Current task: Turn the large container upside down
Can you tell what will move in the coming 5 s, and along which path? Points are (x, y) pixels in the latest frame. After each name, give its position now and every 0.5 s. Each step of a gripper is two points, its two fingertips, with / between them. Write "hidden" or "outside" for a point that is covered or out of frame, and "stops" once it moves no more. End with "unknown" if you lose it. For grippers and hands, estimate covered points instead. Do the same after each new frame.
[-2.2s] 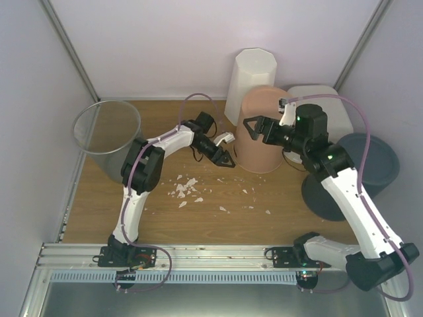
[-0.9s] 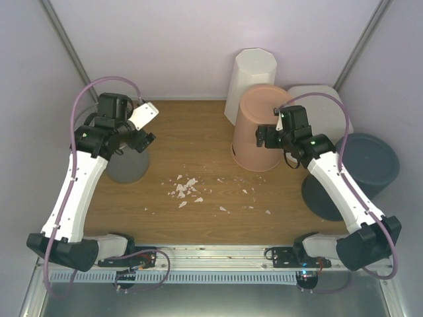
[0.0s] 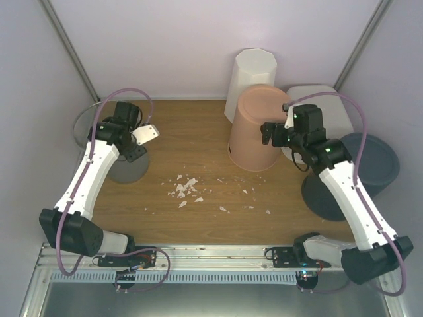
gray wire mesh bin: (117, 143) (117, 143) (121, 139) (138, 121) (195, 141) (214, 148) (227, 167) (232, 175) (239, 176) (246, 183) (252, 186)
robot's left gripper: (129, 140)/(138, 153) (127, 141)/(132, 149) (131, 153)/(131, 155) (142, 128)/(143, 130) (179, 142)/(179, 142) (188, 148)/(188, 148) (203, 162)/(203, 162) (209, 165)/(208, 165) (217, 168)/(217, 168) (224, 173)/(223, 173) (229, 179)/(229, 178)
robot's right gripper: (262, 128)/(289, 128) (264, 131)/(291, 131) (267, 131)/(294, 131) (275, 127)/(304, 127) (273, 152)/(299, 151) (264, 172)/(282, 175) (265, 173)/(282, 178) (260, 186)/(275, 195) (262, 187)/(276, 198) (269, 191)/(284, 204) (275, 184)/(292, 196)

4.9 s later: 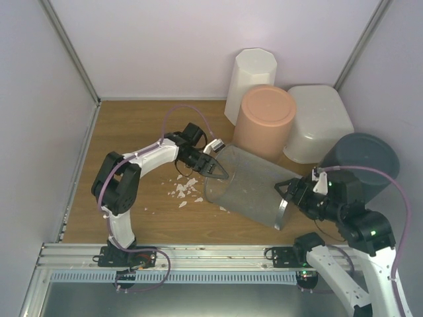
gray wire mesh bin: (251, 186) (254, 184) (272, 193) (269, 192) (264, 193) (261, 186) (256, 178) (247, 174) (246, 173) (246, 175) (249, 182)
robot's left gripper: (228, 179)/(228, 179) (232, 175)/(231, 175) (241, 189)/(241, 189) (238, 186)/(238, 186) (231, 185)/(231, 185) (224, 174)/(223, 174) (218, 184)/(218, 184) (213, 200)/(213, 196) (213, 204)/(214, 194) (208, 203)/(214, 199) (202, 183)/(211, 193)
robot's right gripper: (275, 185)/(291, 198) (277, 177)/(294, 188) (267, 156)/(279, 163) (272, 160)/(286, 165) (279, 184)/(297, 193) (288, 175)/(307, 188) (288, 172)/(307, 185) (288, 172)/(308, 185) (289, 173)/(309, 187) (289, 176)/(309, 189) (290, 178)/(310, 191)

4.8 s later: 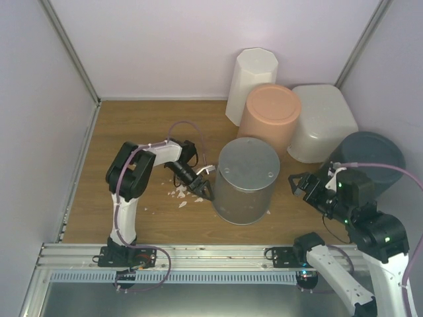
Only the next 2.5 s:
gray wire mesh bin: (245, 182) (256, 184) (271, 183) (282, 180) (285, 182) (286, 185)
robot's left gripper: (205, 197)/(212, 199) (211, 182)/(220, 196) (229, 177)/(238, 189) (240, 175)/(250, 189) (212, 127)/(227, 146) (172, 105)/(193, 121)
robot's right gripper: (290, 177)/(310, 190) (289, 178)/(309, 192) (291, 178)/(311, 191) (290, 177)/(311, 189) (295, 150)/(320, 160) (310, 144)/(337, 153)

